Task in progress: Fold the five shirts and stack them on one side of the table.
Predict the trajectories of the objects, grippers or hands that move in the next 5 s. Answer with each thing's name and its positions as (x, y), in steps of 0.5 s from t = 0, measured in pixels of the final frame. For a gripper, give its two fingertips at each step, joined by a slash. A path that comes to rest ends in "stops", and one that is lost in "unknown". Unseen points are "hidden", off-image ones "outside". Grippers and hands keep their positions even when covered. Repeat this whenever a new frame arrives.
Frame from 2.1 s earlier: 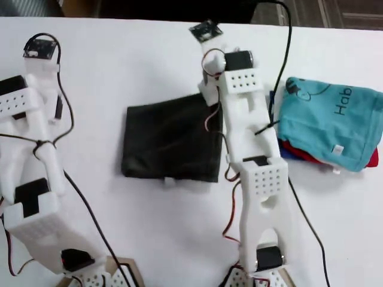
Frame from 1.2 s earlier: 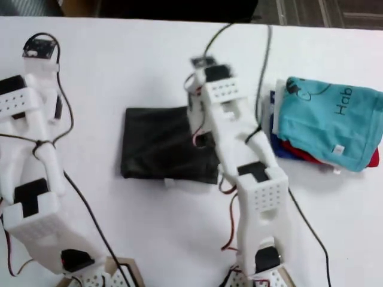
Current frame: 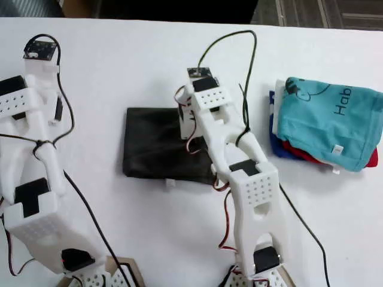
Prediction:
dark olive folded shirt: (172, 145) (172, 145) (172, 145) (172, 145) (181, 130) (231, 98) (290, 82) (323, 95) (327, 108) (332, 115) (333, 115)
right gripper: (196, 141)/(214, 141) (197, 143)/(211, 142) (198, 145)/(209, 144) (200, 146)/(208, 144) (206, 124)/(212, 122) (245, 93)/(252, 91) (307, 81)/(314, 81) (348, 91)/(355, 93) (353, 107)/(360, 109) (354, 118)/(363, 120) (326, 121)/(338, 121)

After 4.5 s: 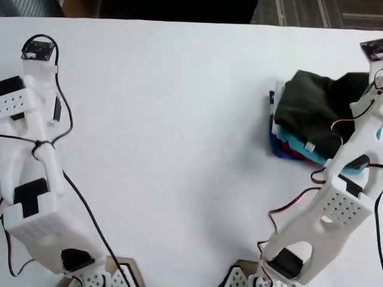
left gripper: (51, 124)/(44, 126) (51, 124)/(44, 126) (51, 124)/(44, 126) (51, 124)/(44, 126) (52, 125)/(45, 127) (53, 125)/(45, 127) (53, 125)/(46, 127) (53, 125)/(46, 127) (55, 124)/(48, 126) (80, 147)/(72, 146) (98, 192)/(90, 189)
right gripper: (354, 118)/(363, 120) (326, 121)/(338, 121) (298, 124)/(312, 121) (300, 125)/(315, 123) (323, 125)/(335, 125) (345, 126)/(356, 128) (350, 122)/(360, 125) (351, 119)/(361, 122) (341, 131)/(351, 134) (304, 138)/(313, 137) (272, 190)/(279, 188)

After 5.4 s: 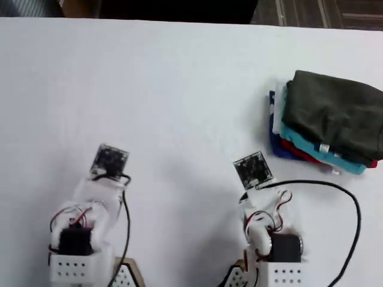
left gripper: (107, 213)/(100, 212) (98, 219)/(90, 219) (103, 220)/(96, 220) (106, 221)/(99, 221) stops

